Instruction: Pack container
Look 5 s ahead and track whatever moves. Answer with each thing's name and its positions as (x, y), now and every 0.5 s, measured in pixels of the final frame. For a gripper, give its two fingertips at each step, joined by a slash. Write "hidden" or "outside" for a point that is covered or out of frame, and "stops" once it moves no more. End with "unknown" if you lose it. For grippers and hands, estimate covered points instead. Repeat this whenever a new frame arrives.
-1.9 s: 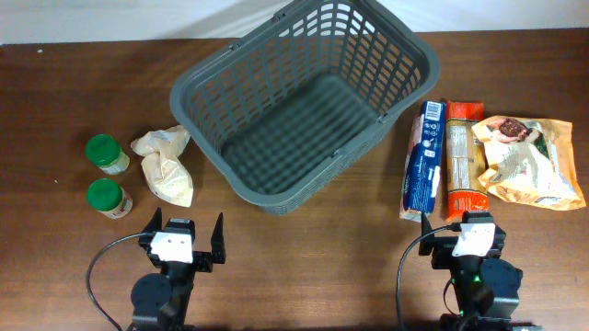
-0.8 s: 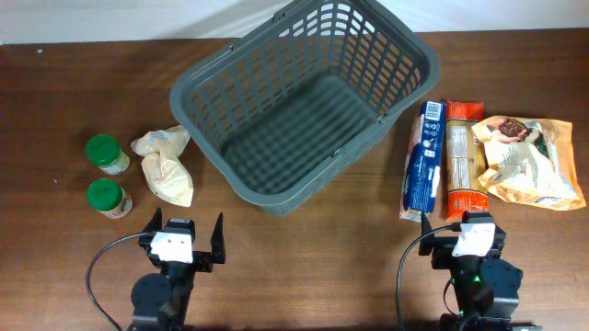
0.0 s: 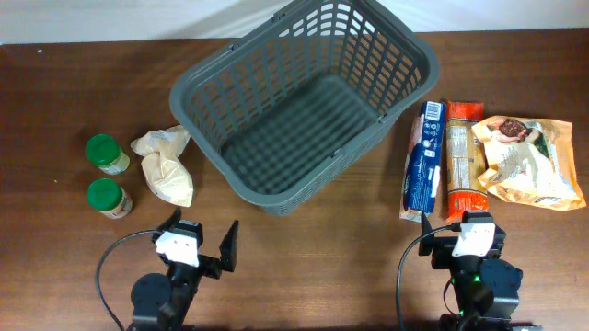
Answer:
grey plastic basket: (305, 104) (305, 104) (305, 104) (305, 104) (305, 104) (305, 104) (305, 102) (307, 94) (313, 90) stops
robot's left gripper: (188, 214)/(233, 222) (186, 197)/(233, 210) (168, 113)/(223, 121) (190, 105)/(203, 109) (277, 208)/(277, 208) (303, 234)/(303, 234) (300, 216)/(300, 216) (271, 190)/(271, 190) (228, 172)/(228, 172) (201, 176)/(201, 176) (166, 180)/(167, 180)
robot's right gripper: (426, 214)/(475, 212) (398, 218)/(439, 201) (430, 179)/(483, 164) (455, 120)/(487, 113) (466, 95)/(466, 95) (406, 80)/(406, 80) (401, 87)/(401, 87) (399, 101)/(399, 101) (386, 121)/(386, 121) (470, 81)/(470, 81) (457, 85)/(457, 85)

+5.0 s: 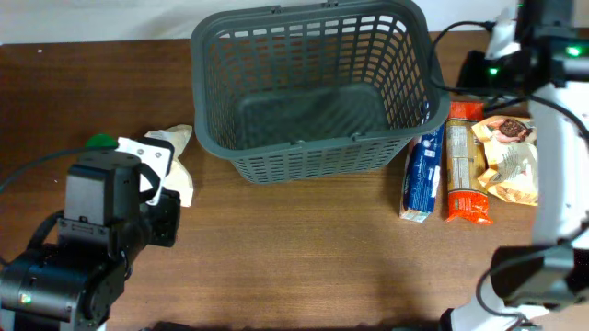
grey plastic basket: (318, 90) (292, 91) stops
orange and cream food pouch: (529, 163) (529, 163) (529, 163) (529, 163) (529, 163) (529, 163) (532, 161) (535, 159) (523, 85) (403, 48) (342, 61)
robot's left gripper: (166, 180)/(167, 180) (151, 187)/(152, 187) (146, 187)/(155, 187) (90, 178)/(131, 167) (97, 182)/(148, 168) stops
robot's right gripper: (457, 85)/(457, 85) (415, 91)/(415, 91) (450, 97)/(450, 97) (518, 84)/(570, 98) (532, 106)/(587, 123) (506, 146)/(555, 153) (533, 170)/(542, 172) (533, 169)/(536, 170) (561, 51)/(563, 52) (388, 39)/(390, 39) (317, 77)/(318, 76)

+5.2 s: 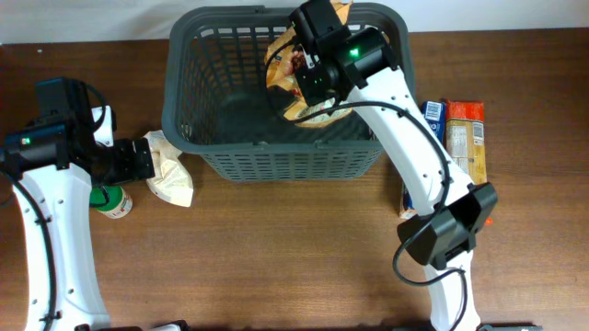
orange and cream food pouch: (318, 66) (316, 114) (309, 117) (306, 116) (306, 116) (306, 116) (306, 116) (306, 116) (306, 116) (305, 119) (303, 122)
red-ended spaghetti packet: (467, 162) (467, 162) (467, 162) (467, 162) (467, 162) (467, 162) (470, 158) (501, 48) (337, 41) (298, 67) (303, 91)
robot's right gripper: (321, 82)/(322, 82) (320, 119)/(329, 115) (315, 51)/(364, 35) (544, 3)/outside (482, 113)/(529, 130) (440, 173)/(479, 187) (460, 180)/(462, 180) (510, 43)/(511, 43) (345, 62)/(345, 62) (323, 58)/(323, 58) (315, 83)/(329, 63)

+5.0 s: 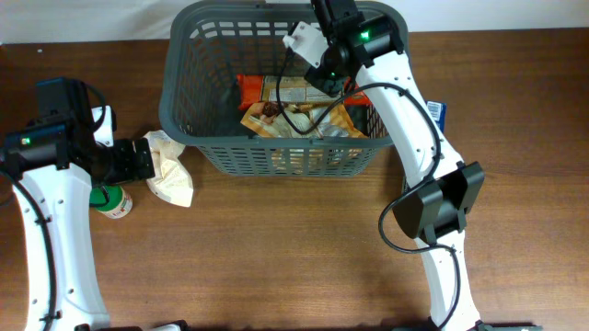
blue tissue multipack: (423, 161) (423, 161) (423, 161) (423, 161) (430, 144) (431, 60) (350, 51) (303, 79) (308, 111) (310, 105) (313, 102)
robot's right gripper: (316, 82)/(328, 63) (401, 36)/(451, 12) (471, 93)/(505, 105) (409, 156)/(436, 166) (417, 163)/(421, 165) outside (327, 55)/(329, 48) (304, 101)/(306, 96) (321, 132)/(323, 127) (322, 109)/(336, 85) (388, 5)/outside

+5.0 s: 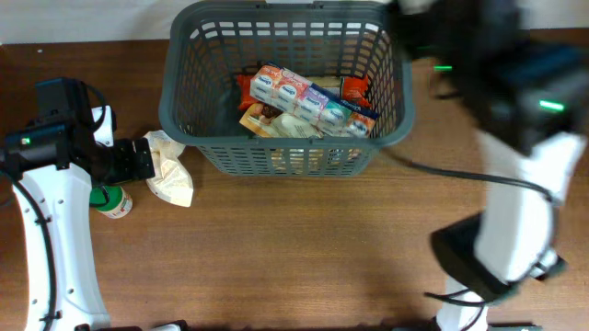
beige plastic bag of grains: (165, 165) (165, 165) (165, 165) (162, 158) (146, 119) (130, 80) (204, 51) (313, 39) (319, 66) stops
robot's left gripper: (99, 183)/(150, 169) (88, 182)/(140, 169) (100, 153)/(148, 139) (133, 172)/(172, 160) (162, 186)/(174, 183) (153, 129)/(155, 129) (156, 9)/(158, 10) (299, 63)/(299, 64) (289, 36)/(312, 75) (30, 60)/(95, 56) (72, 170)/(110, 152)
robot's right gripper: (407, 1)/outside (573, 29)/outside (585, 32)/outside stops

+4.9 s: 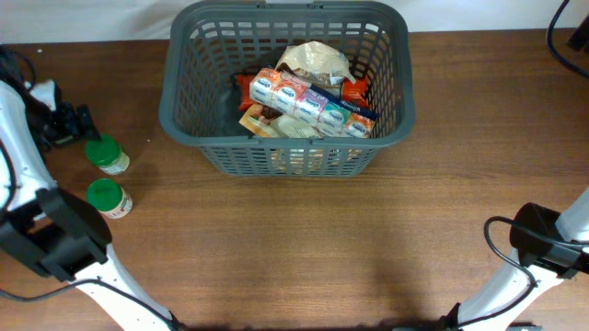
green-lidded jar: (108, 154) (108, 154) (108, 154) (109, 155) (108, 150) (90, 129) hidden hidden hidden (243, 137) (243, 137)
robot's left gripper: (63, 165)/(104, 146) (90, 171)/(125, 155) (101, 174)/(131, 161) (115, 180)/(143, 168) (119, 182)/(141, 173) (77, 115)/(103, 107) (170, 5)/(200, 22) (233, 105)/(250, 120) (229, 149)/(246, 162) (220, 122)/(253, 142) (112, 39)/(169, 47)

